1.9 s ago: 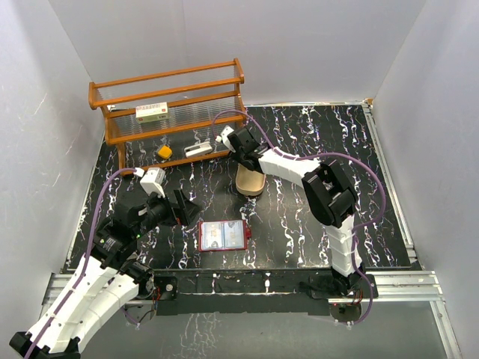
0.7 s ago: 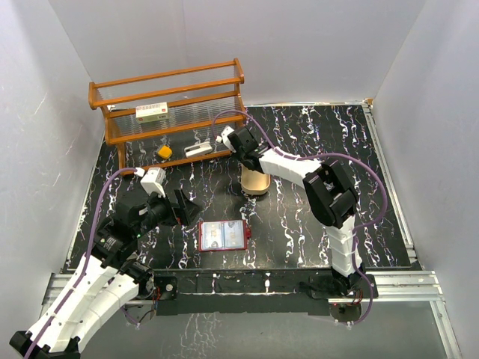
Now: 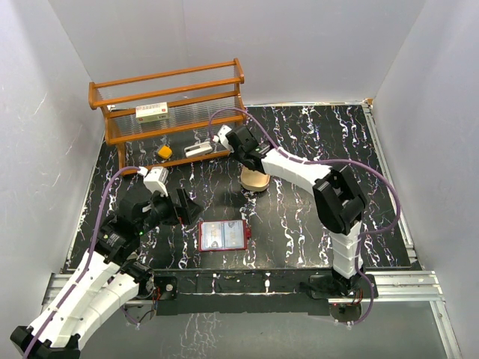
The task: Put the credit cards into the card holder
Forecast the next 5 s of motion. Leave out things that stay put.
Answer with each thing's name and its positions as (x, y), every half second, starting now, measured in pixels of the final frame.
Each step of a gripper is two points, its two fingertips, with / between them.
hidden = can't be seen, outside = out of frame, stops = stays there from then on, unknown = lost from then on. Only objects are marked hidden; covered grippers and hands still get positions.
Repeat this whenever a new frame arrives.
white credit card with black stripe: hidden hidden hidden hidden (221, 207) (218, 219) (219, 229) (219, 234) stops
robot's left gripper: (180, 206)/(202, 207) (184, 209)/(205, 208) (205, 206)/(216, 201) (216, 201)/(220, 198) (217, 200)/(217, 200) (213, 212)/(214, 212) (216, 225)/(217, 225) (217, 228)/(217, 228) stops
robot's right gripper: (253, 156)/(254, 155) (242, 165)/(244, 164) (231, 193)/(232, 193) (229, 197)/(229, 196) (228, 202)/(229, 202) (239, 206)/(245, 205) (242, 222)/(251, 221) (241, 226)/(248, 225) (243, 227)/(248, 226) (240, 225)/(249, 223) (239, 227)/(246, 225)

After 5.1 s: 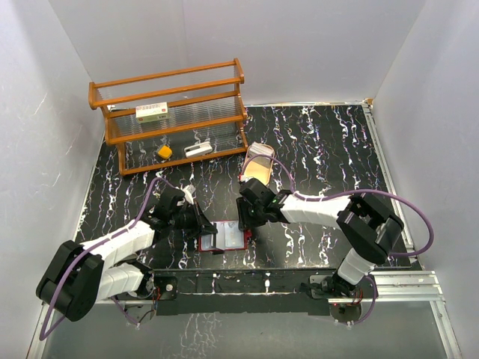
robot's left gripper: (216, 230)/(216, 230) (216, 230)/(217, 230) (215, 231)/(216, 230) (215, 228)/(216, 228) (217, 228)/(217, 228) (216, 229)/(219, 227) (207, 226)/(216, 222) (205, 227)/(216, 223) (209, 229)/(219, 223) (212, 231)/(221, 224) (215, 231)/(224, 224)

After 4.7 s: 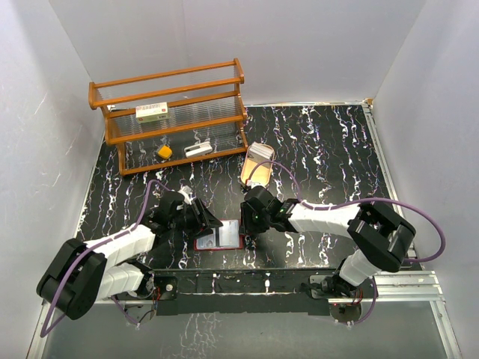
white credit card with black stripe: (222, 236) (227, 236) (229, 235) (230, 233) (232, 233) stops
robot's left gripper: (213, 231)/(221, 224) (218, 231)/(227, 225) (221, 228)/(231, 221) (211, 224)/(218, 220) (200, 228)/(201, 227) (198, 234)/(205, 230) (198, 234)/(206, 228) (200, 231)/(209, 224) stops
robot's right gripper: (239, 232)/(245, 231) (239, 231)/(244, 231) (246, 226)/(250, 226) (244, 223)/(252, 222) (222, 224)/(228, 223) (216, 228)/(220, 227) stops

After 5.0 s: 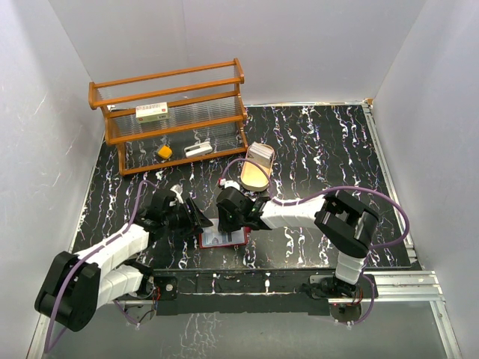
robot's left gripper: (202, 230)/(211, 223) (207, 228)/(213, 223) (208, 225)/(210, 224) (213, 221)/(218, 216) (225, 226)/(231, 221) (207, 221)/(215, 215) (202, 226)/(210, 219) stops
robot's right gripper: (219, 228)/(222, 228) (219, 228)/(222, 228) (219, 229)/(223, 228) (224, 222)/(231, 220) (236, 200)/(247, 197) (228, 213)/(234, 212) (223, 226)/(227, 225) stops

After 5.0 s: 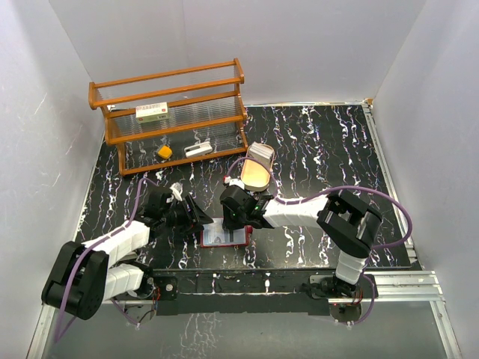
robot's left gripper: (203, 227)/(212, 220) (207, 226)/(214, 219) (212, 223)/(218, 216) (219, 224)/(225, 218) (223, 224)/(229, 217) (226, 227)/(233, 220) (213, 222)/(230, 213) (197, 225)/(218, 218) (195, 225)/(216, 218) (194, 228)/(216, 221) (189, 232)/(210, 224)
robot's right gripper: (223, 226)/(225, 226) (223, 226)/(225, 226) (222, 225)/(224, 225) (223, 224)/(226, 223) (229, 221)/(234, 220) (255, 190)/(263, 190) (258, 154)/(271, 149) (256, 160)/(269, 150) (259, 155)/(268, 147) (261, 153)/(267, 147) (264, 152)/(266, 150)

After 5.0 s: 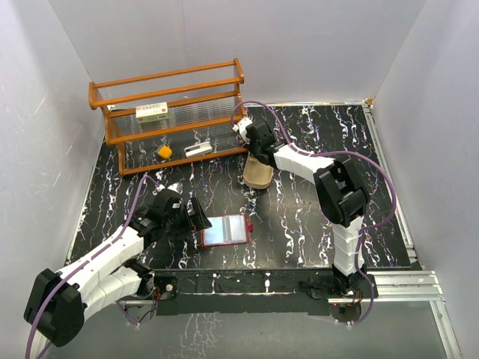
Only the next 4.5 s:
pale grey patterned credit card: hidden hidden hidden (252, 170) (238, 204) (233, 220) (233, 227) stops
robot's left gripper: (188, 232)/(210, 224) (189, 234)/(208, 226) (194, 234)/(206, 229) (202, 232)/(203, 232) (203, 234)/(204, 234) stops
robot's right gripper: (264, 152)/(266, 150) (263, 151)/(264, 149) (262, 152)/(263, 151) (252, 168)/(253, 168) (240, 203)/(241, 203) (234, 216)/(235, 216) (236, 222)/(237, 222) stops

